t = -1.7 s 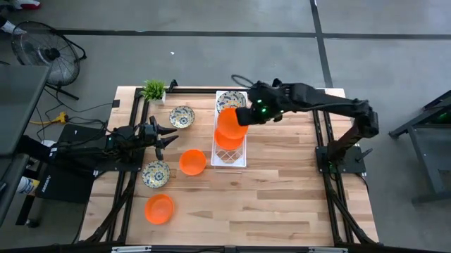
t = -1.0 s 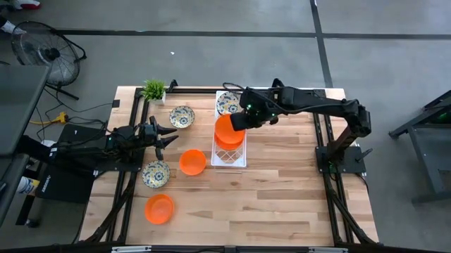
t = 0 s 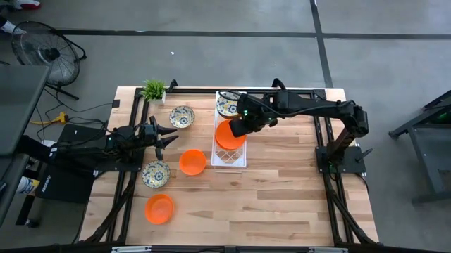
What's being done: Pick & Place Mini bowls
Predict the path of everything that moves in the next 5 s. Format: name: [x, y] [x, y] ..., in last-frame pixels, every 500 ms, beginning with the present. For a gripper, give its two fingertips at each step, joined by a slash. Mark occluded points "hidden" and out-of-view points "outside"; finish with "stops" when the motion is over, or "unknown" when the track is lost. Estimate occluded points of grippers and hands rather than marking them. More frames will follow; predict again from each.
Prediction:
robot's right gripper: [242, 131]/[242, 131] [239, 131]/[240, 131] [238, 132]/[242, 131] [239, 129]/[243, 127] [259, 130]/[262, 125] [266, 143]/[267, 140] [278, 147]/[278, 144] [287, 150]/[286, 146] [286, 153]/[285, 150] [284, 148]/[283, 144] [284, 146]/[283, 142]

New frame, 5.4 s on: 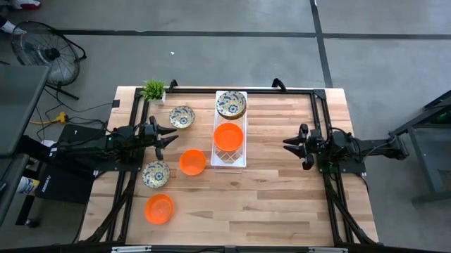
robot's left gripper: [177, 130]/[178, 136] [178, 131]/[179, 137] [174, 138]/[174, 144] [169, 143]/[170, 148] [162, 158]/[161, 163] [161, 160]/[160, 165] [165, 161]/[165, 167] [166, 162]/[165, 167] [164, 163]/[161, 168] stops

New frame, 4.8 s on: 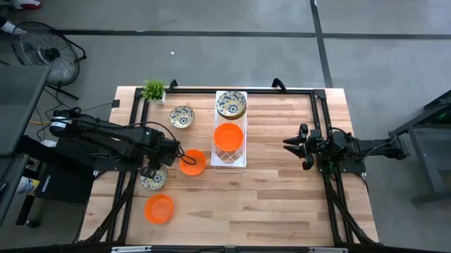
blue floral ceramic bowl: [154, 176] [154, 178] [160, 172] [167, 165] [180, 148] [202, 115] [224, 98] [227, 96] [230, 96] [230, 100] [230, 102]
robot's left gripper: [162, 162]/[160, 167] [161, 165]/[161, 166] [161, 163]/[161, 163] [168, 157]/[168, 157] [178, 132]/[178, 132] [199, 100]/[199, 100] [219, 87]/[219, 87] [221, 84]/[221, 84] [224, 86]/[224, 86] [223, 91]/[223, 91] [224, 90]/[225, 91]

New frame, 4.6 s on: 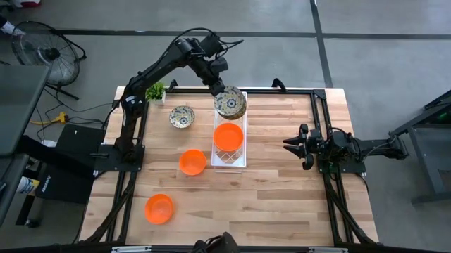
robot's left gripper: [223, 91]/[223, 91] [225, 89]/[226, 91] [220, 84]/[221, 87] [196, 76]/[197, 80] [189, 86]/[189, 90] [188, 99]/[188, 103] [188, 104]/[186, 107] [187, 104]/[185, 107] [186, 107]/[184, 110] [187, 108]/[185, 111] [185, 112]/[183, 115]

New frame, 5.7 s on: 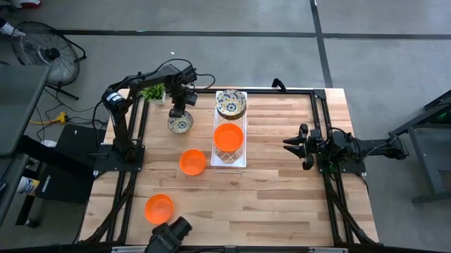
blue floral ceramic bowl: [180, 122] [187, 109] [195, 95] [208, 91] [223, 88] [228, 93] [232, 101] stops
robot's left gripper: [184, 113]/[184, 113] [182, 107]/[182, 107] [193, 87]/[193, 87] [208, 81]/[208, 81] [220, 79]/[220, 80] [225, 88]/[225, 88] [226, 90]/[227, 91] [227, 87]/[229, 89] [223, 83]/[225, 86] [200, 90]/[201, 95] [187, 110]/[186, 115]

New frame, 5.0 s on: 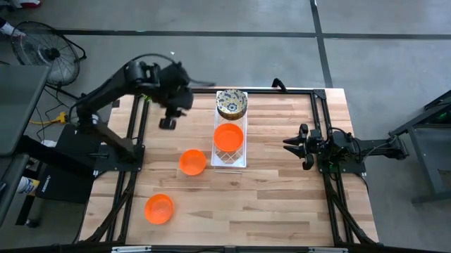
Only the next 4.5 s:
orange plastic bowl: [192, 162] [192, 162] [192, 162] [192, 162] [192, 162] [192, 162] [190, 164] [184, 168] [188, 159] [198, 143]
robot's left gripper: [187, 110]/[186, 115] [171, 144]/[169, 148] [169, 159]/[168, 164] [179, 158]/[179, 162] [182, 148]/[184, 151] [183, 152]/[185, 155] [183, 155]/[185, 158] [182, 158]/[182, 159] [185, 149]/[185, 149] [193, 129]/[193, 129]

